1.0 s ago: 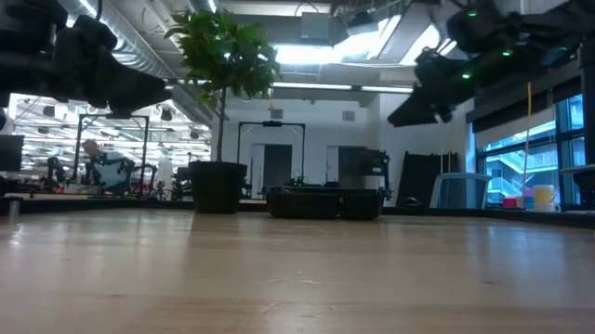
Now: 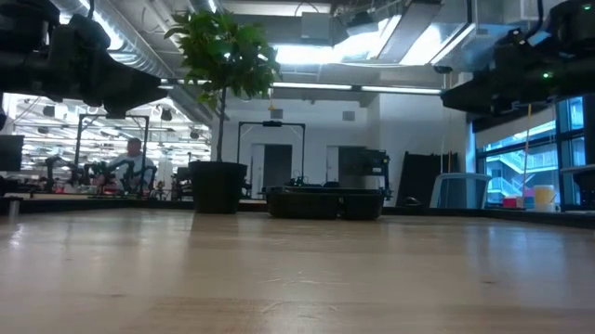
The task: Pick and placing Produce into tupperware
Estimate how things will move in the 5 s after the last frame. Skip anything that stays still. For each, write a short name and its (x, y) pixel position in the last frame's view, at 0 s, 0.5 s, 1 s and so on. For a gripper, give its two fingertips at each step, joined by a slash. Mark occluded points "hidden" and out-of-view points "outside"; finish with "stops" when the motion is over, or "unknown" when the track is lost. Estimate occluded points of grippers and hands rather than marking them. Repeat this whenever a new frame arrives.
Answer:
robot's right gripper: (440, 98)/(442, 104) (452, 90)/(454, 97) (455, 90)/(457, 96) (456, 89)/(457, 94) (452, 91)/(453, 96) (452, 107)/(453, 111) stops

